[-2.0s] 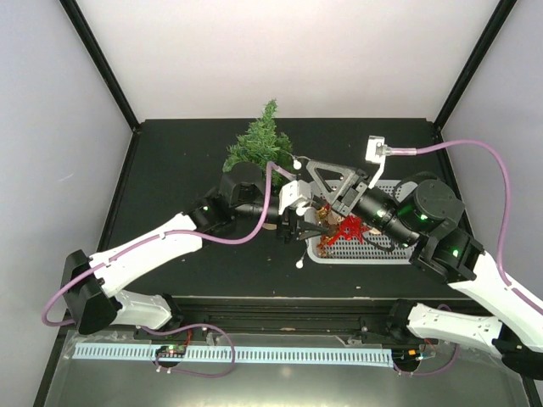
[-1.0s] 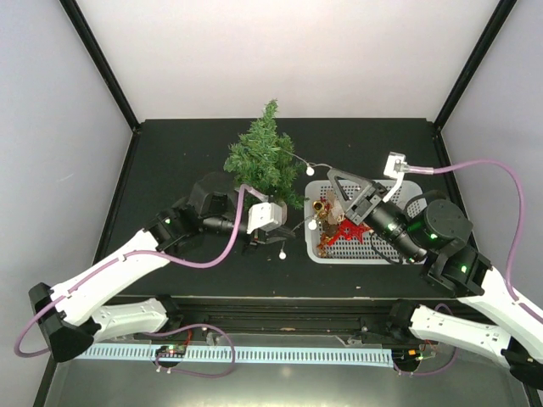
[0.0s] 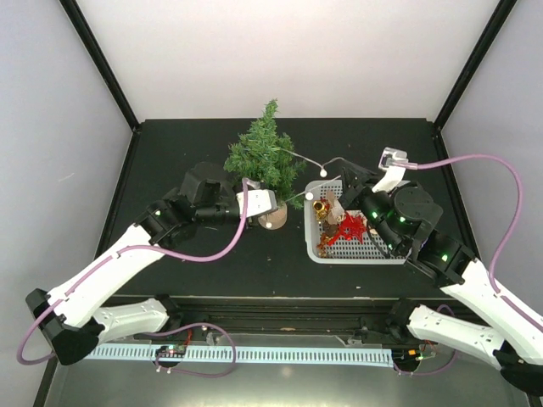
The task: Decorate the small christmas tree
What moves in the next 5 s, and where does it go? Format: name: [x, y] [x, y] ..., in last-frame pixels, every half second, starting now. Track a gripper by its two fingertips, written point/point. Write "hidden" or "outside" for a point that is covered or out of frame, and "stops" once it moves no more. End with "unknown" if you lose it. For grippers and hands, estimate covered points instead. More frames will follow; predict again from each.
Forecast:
string of white bulb lights: [293, 180] [283, 184] [265, 182] [252, 176] [252, 173] [248, 163] [251, 159] [256, 154] [258, 152] stops
left gripper: [279, 204]/[279, 207] [258, 202]/[258, 204] [239, 192]/[239, 194] [203, 170]/[204, 173] [202, 146]/[204, 149] [212, 110]/[213, 113] [230, 95]/[232, 98] [251, 81]/[252, 83] [263, 80]/[263, 84] [271, 85]/[272, 90] [275, 86]/[276, 92]
right gripper: [344, 159]/[342, 163] [328, 178]/[325, 181] [299, 178]/[297, 181] [295, 176]/[291, 183] [290, 176]/[287, 185] [302, 167]/[297, 174] [314, 147]/[311, 155] [321, 124]/[321, 133] [307, 110]/[307, 117] [289, 99]/[289, 104] [283, 96]/[282, 100]

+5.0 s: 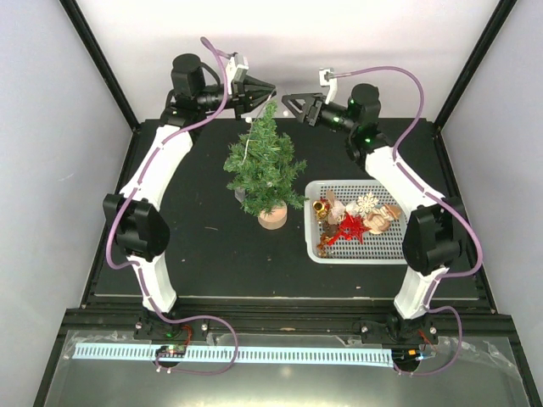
string of white bulb lights: [260, 151] [260, 151] [261, 152] [262, 152] [265, 155] [262, 160] [263, 162] [257, 165] stops
left gripper: [275, 86]/[276, 92] [276, 88]/[276, 95] [274, 87]/[274, 98] [257, 72]/[271, 95] [235, 56]/[257, 81] [224, 70]/[244, 92] [220, 82]/[238, 104] [216, 90]/[235, 110] [213, 96]/[231, 116] stops
right gripper: [283, 96]/[282, 100] [283, 96]/[282, 99] [287, 99]/[286, 103] [296, 101]/[295, 104] [307, 111]/[306, 115] [291, 135]/[290, 139] [290, 150]/[290, 154] [258, 162]/[258, 165] [243, 163]/[243, 166] [244, 165]/[243, 171] [241, 164]/[241, 173]

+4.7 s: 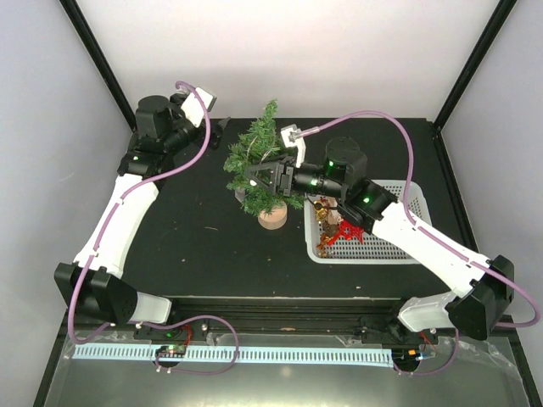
left gripper: [213, 98]/[231, 118] [213, 100]/[231, 120] [211, 101]/[229, 120] [210, 103]/[228, 122] [208, 106]/[226, 124] [208, 110]/[225, 128] [206, 114]/[223, 131] [179, 130]/[205, 147] [182, 165]/[205, 181] [185, 172]/[208, 188] [187, 174]/[208, 190]
right gripper: [246, 167]/[244, 174] [238, 162]/[238, 173] [240, 165]/[241, 179] [241, 167]/[243, 182] [240, 176]/[242, 193] [239, 181]/[242, 198] [254, 192]/[257, 211] [310, 184]/[313, 205] [302, 153]/[306, 176] [273, 140]/[278, 159] [276, 150]/[277, 159]

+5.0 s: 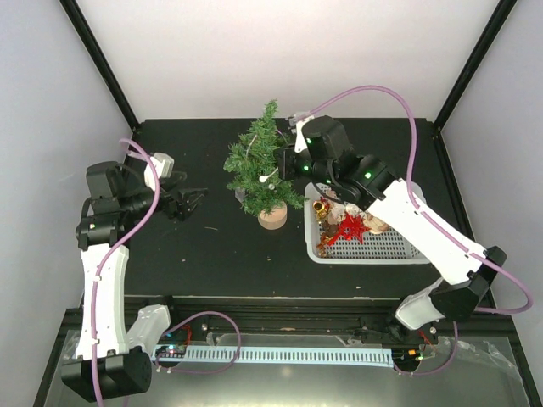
left gripper: [187, 174]/[208, 190] [187, 174]/[208, 190] [187, 174]/[209, 191] [187, 174]/[209, 191] [187, 175]/[209, 191] [187, 176]/[209, 192] [187, 176]/[209, 192] [187, 176]/[209, 192] [187, 176]/[209, 192] [171, 167]/[195, 179] [152, 172]/[179, 178]
right gripper: [277, 151]/[277, 159] [283, 151]/[284, 159] [290, 152]/[291, 159] [286, 161]/[287, 167] [278, 165]/[279, 170] [275, 165]/[275, 169] [281, 168]/[282, 172] [284, 174]/[285, 179] [286, 177]/[288, 185] [304, 180]/[306, 192] [337, 184]/[340, 197]

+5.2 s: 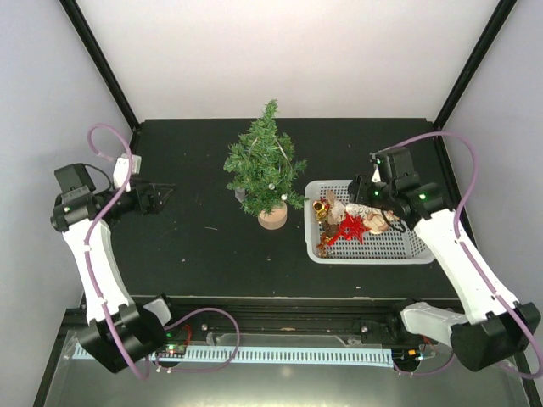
red star tree topper: [351, 227] [351, 227] [351, 227] [351, 227] [351, 227] [351, 227] [359, 225] [364, 217] [345, 226] [313, 249] [280, 271]
small red ornament: [357, 231] [357, 231] [357, 231] [357, 231] [357, 231] [357, 232] [362, 232] [375, 244] hidden hidden hidden
left gripper: [149, 181]/[176, 186] [166, 190]/[189, 197] [176, 192]/[200, 202] [182, 193]/[205, 206] [184, 194]/[206, 207] [184, 192]/[206, 206] [182, 184]/[206, 200] [189, 180]/[211, 209] [200, 198]/[216, 227] [210, 229]/[219, 247] [221, 259]/[222, 266]
right gripper: [349, 186]/[351, 198] [353, 187]/[358, 198] [351, 208]/[361, 216] [349, 215]/[360, 223] [346, 215]/[357, 223] [346, 217]/[352, 220] [354, 212]/[358, 215] [364, 205]/[367, 208] [347, 216]/[349, 218] [312, 238]/[315, 240] [276, 261]/[280, 261]

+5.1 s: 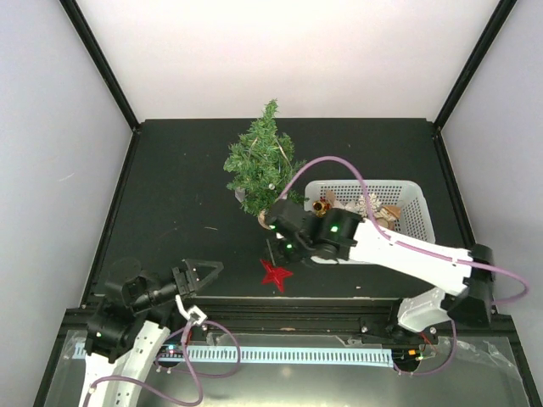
red star tree topper: [276, 275] [245, 276] [232, 278] [228, 278] [228, 273] [218, 249] [216, 188] [231, 103] [257, 71] [287, 78] [291, 75]
left gripper: [222, 264]/[222, 269] [225, 275]/[228, 280] [224, 279]/[229, 286] [223, 278]/[227, 286] [226, 275]/[227, 278] [217, 254]/[219, 258] [213, 188]/[214, 192] [224, 98]/[225, 102] [251, 64]/[251, 68] [283, 71]/[283, 75] [290, 69]/[290, 73]
right gripper: [271, 264]/[275, 265] [239, 265]/[243, 265] [225, 267]/[228, 268] [220, 269]/[225, 269] [222, 266]/[231, 265] [241, 249]/[252, 255] [277, 217]/[288, 238] [300, 214]/[307, 239] [305, 205]/[310, 229] stops

